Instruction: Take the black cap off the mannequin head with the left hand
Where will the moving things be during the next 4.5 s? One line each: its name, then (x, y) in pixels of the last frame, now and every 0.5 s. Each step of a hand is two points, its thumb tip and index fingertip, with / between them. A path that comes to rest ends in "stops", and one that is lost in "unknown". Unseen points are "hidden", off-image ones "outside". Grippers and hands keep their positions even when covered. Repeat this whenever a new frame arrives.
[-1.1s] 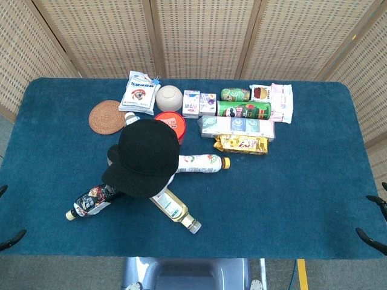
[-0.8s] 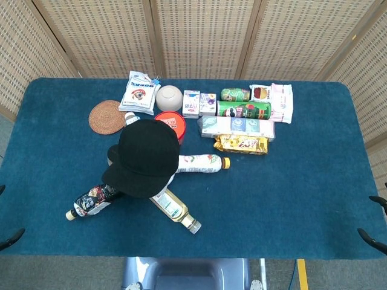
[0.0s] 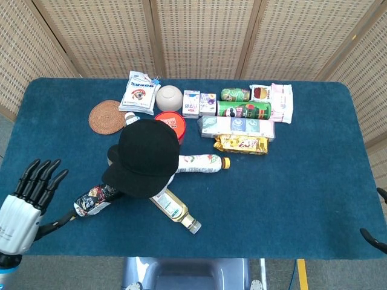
black cap: (144, 159) (144, 159) (144, 159) (142, 154) (138, 135) (106, 105) (64, 94) (59, 106) (80, 118) (93, 126)
left robot hand: (75, 215)/(67, 171) (119, 202)/(128, 166) (134, 189)/(146, 173) (130, 183)/(140, 166) (121, 170)/(131, 153) (89, 152)/(93, 134) (54, 138)/(49, 116) (54, 138)/(49, 117) (75, 144)/(71, 119) (83, 152)/(75, 114)
right robot hand: (361, 230)/(377, 189) (364, 227)/(383, 185) (366, 225)/(386, 185) (364, 226)/(383, 185) (361, 227)/(381, 185) (359, 228)/(377, 186) (353, 229)/(368, 188) (348, 230)/(360, 189) stops

